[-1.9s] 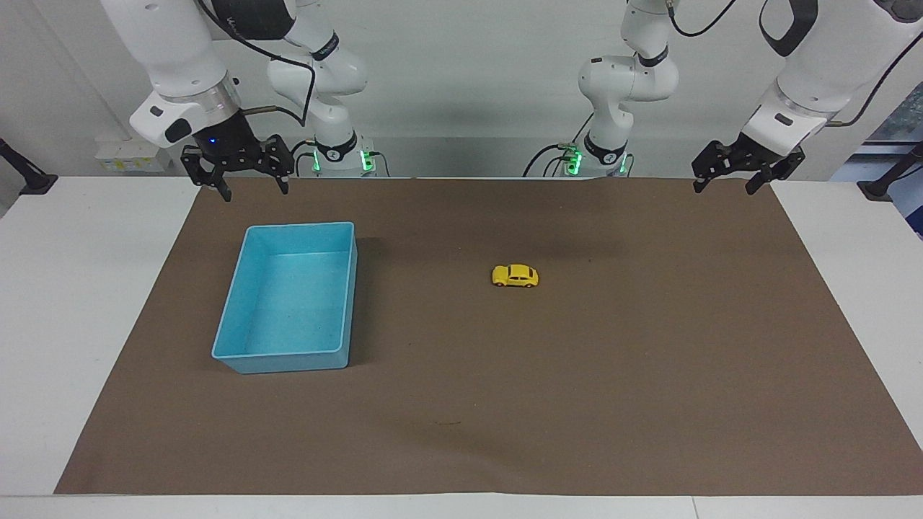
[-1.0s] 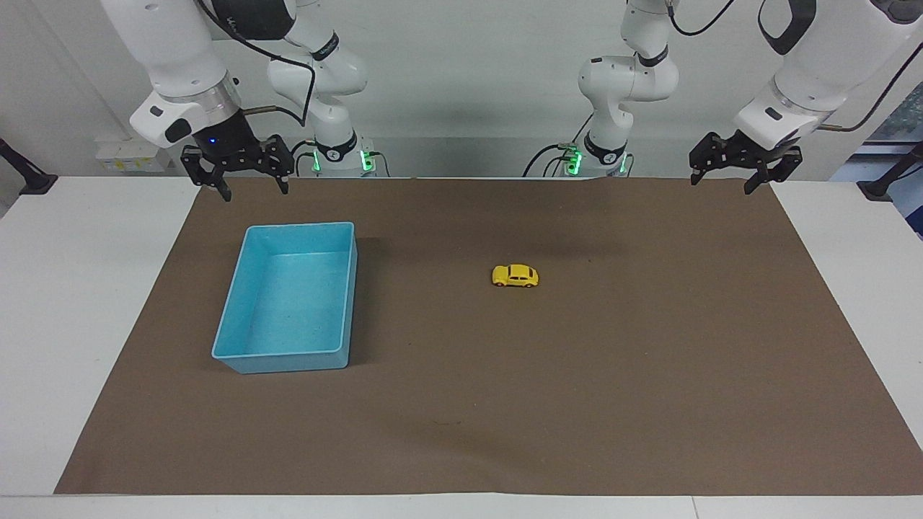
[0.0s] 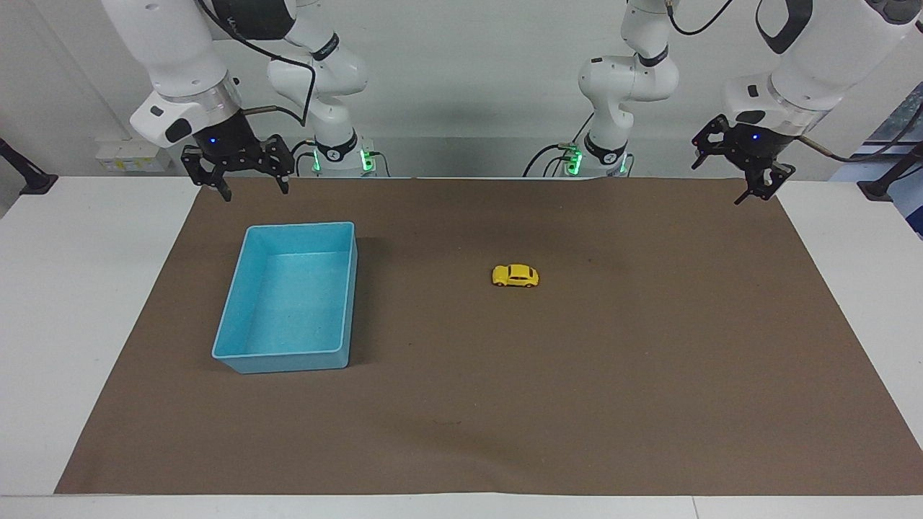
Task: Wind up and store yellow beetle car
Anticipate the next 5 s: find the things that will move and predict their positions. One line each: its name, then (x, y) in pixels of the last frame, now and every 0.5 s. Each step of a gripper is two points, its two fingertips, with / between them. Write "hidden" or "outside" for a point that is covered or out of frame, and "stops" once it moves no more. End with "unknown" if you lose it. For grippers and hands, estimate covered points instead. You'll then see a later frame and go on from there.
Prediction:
robot's left gripper: (698, 168)/(738, 199) (695, 165)/(734, 197) (674, 170)/(708, 204) (639, 188)/(665, 223) (610, 209)/(630, 244) (590, 231)/(603, 266) (553, 256)/(559, 289) (527, 260)/(533, 291) (514, 256)/(520, 285) (515, 260)/(521, 284) (506, 258)/(511, 280)

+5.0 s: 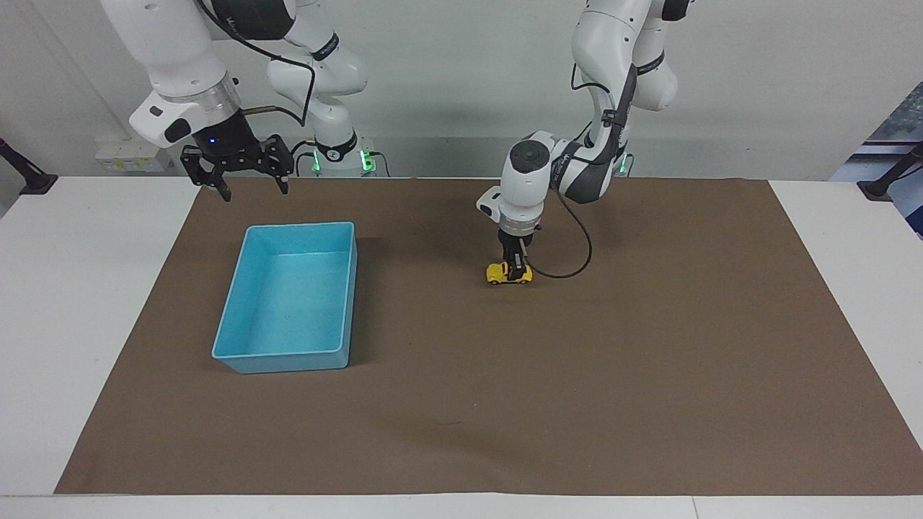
yellow beetle toy car: (509, 272) (508, 272) (519, 272) (547, 274) (566, 275) (579, 275) (521, 274) (419, 268) (382, 268) stops
robot's left gripper: (506, 259)/(510, 279) (506, 263)/(509, 277) (515, 264)/(518, 277) (546, 265)/(550, 279) (565, 267)/(568, 281) (579, 267)/(583, 285) (588, 256)/(601, 288) (610, 258)/(646, 284) (675, 258)/(723, 268) (686, 221)/(736, 223) (707, 202)/(757, 203)
robot's right gripper: (230, 196)/(283, 190) (230, 196)/(282, 190) (230, 197)/(283, 190) (232, 198)/(285, 192) (234, 198)/(287, 191) (234, 198)/(287, 191) (234, 198)/(287, 191) (237, 198)/(291, 191) (241, 202)/(294, 191) (288, 210)/(328, 181) (317, 228)/(336, 191)

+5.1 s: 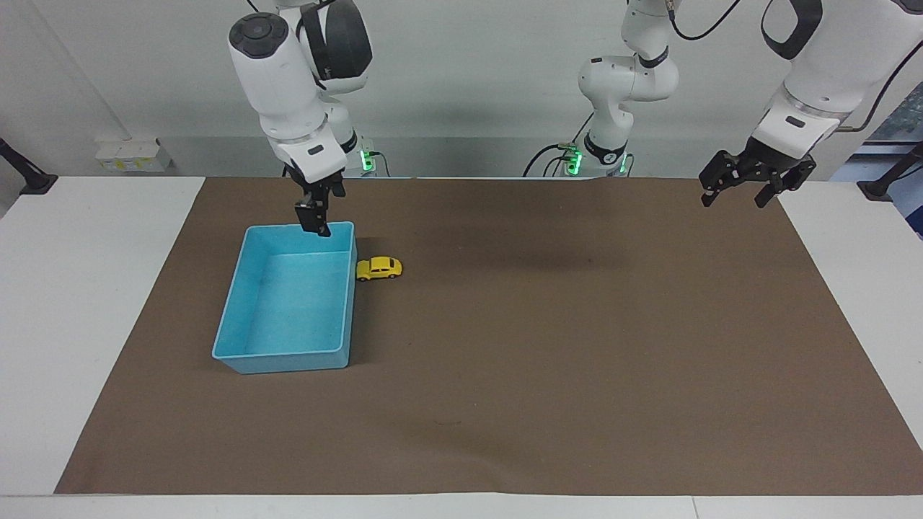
yellow beetle toy car: (379, 268) (379, 268) (379, 268) (379, 268) (379, 268) (384, 273) (390, 273) (388, 266) (365, 259) (317, 266) (298, 272)
robot's right gripper: (324, 234)/(339, 197) (366, 252)/(369, 217) (372, 260)/(373, 227) (375, 272)/(375, 241) (378, 283)/(376, 254) (386, 278)/(385, 264) (394, 277)/(392, 263) (392, 272)/(390, 257) (369, 264)/(369, 248) (313, 272)/(315, 255) (298, 278)/(300, 262)

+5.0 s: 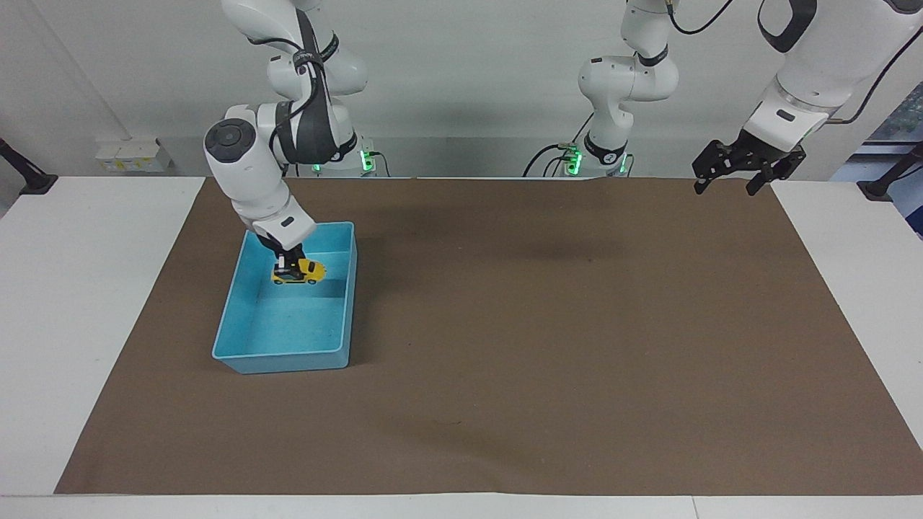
yellow beetle toy car: (298, 271) (299, 284) (304, 293) stops
robot's right gripper: (298, 278)/(300, 261) (299, 292)/(301, 276) (305, 301)/(306, 286) (305, 305)/(308, 277) (295, 300)/(301, 264) (281, 290)/(293, 252) (257, 271)/(286, 234) (212, 244)/(261, 217) (217, 204)/(270, 195) (227, 186)/(281, 184) (222, 187)/(278, 185)

